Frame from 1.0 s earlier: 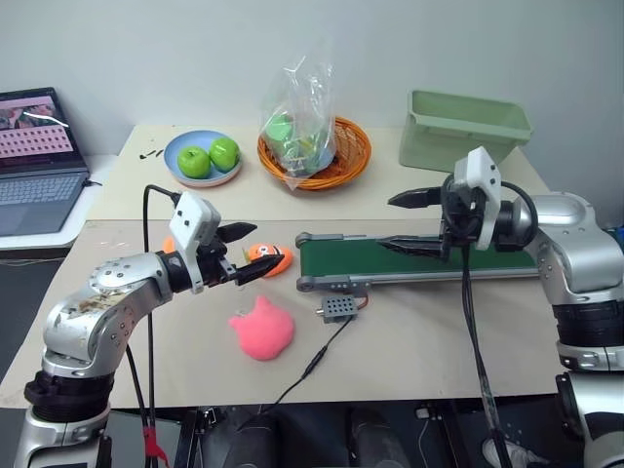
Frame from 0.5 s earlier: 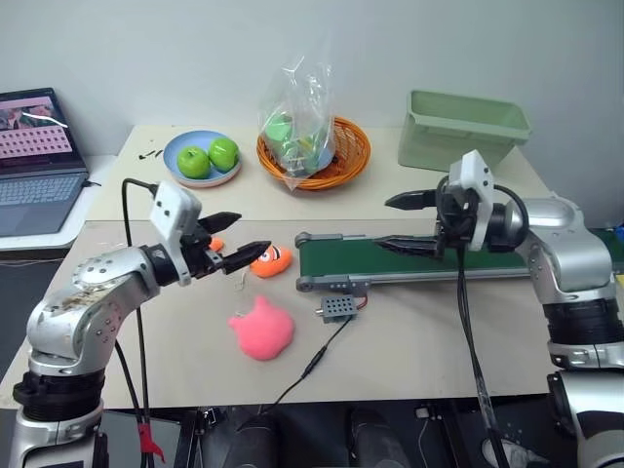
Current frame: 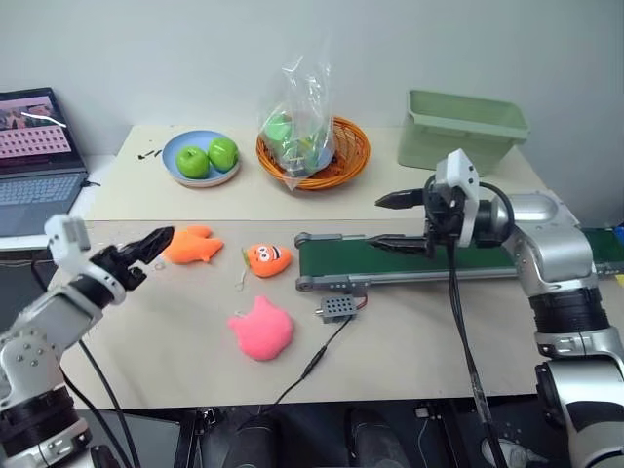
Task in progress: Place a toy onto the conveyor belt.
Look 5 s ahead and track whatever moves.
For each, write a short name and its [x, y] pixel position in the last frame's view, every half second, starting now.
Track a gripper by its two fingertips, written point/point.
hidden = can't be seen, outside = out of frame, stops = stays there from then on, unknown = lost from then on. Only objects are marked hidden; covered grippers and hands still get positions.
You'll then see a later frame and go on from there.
orange plush fish toy: [193, 245] [193, 245] [193, 245] [193, 245] [186, 203] [178, 161] [230, 170] [282, 206] [320, 241] [335, 248] [386, 247]
left gripper: [174, 227]/[172, 236] [160, 243]/[159, 254] [166, 240]/[165, 270] [175, 229]/[177, 261] [171, 194]/[175, 215] [168, 158]/[173, 168] [220, 171]/[227, 180] [269, 209]/[278, 217] [303, 241]/[313, 250] [304, 236]/[317, 253] [306, 200]/[322, 243]
right gripper: [374, 203]/[365, 241] [374, 203]/[366, 240] [387, 197]/[377, 237] [393, 194]/[381, 234] [394, 192]/[382, 232] [396, 190]/[383, 230] [399, 191]/[386, 231] [408, 194]/[393, 233] [418, 195]/[401, 233] [425, 196]/[404, 234] [423, 193]/[404, 231]

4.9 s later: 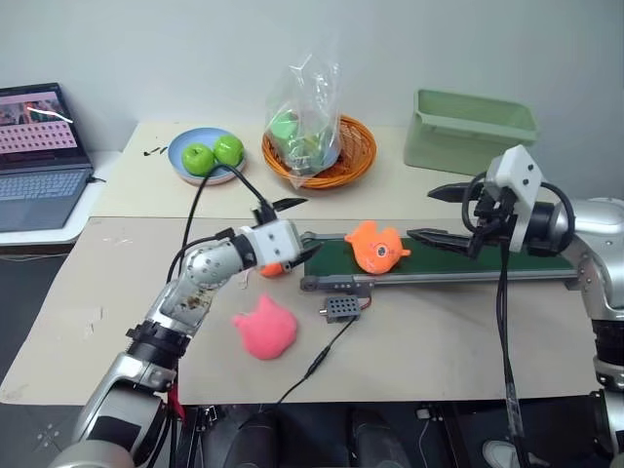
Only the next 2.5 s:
orange plush fish toy: [376, 248] [425, 246] [475, 244] [517, 243] hidden [612, 240]
left gripper: [308, 200]/[323, 244] [298, 200]/[318, 240] [288, 201]/[313, 236] [290, 196]/[317, 231] stops
right gripper: [427, 194]/[407, 232] [409, 188]/[392, 228] [390, 183]/[377, 225] [382, 180]/[371, 224] [391, 186]/[379, 227] [398, 188]/[385, 227]

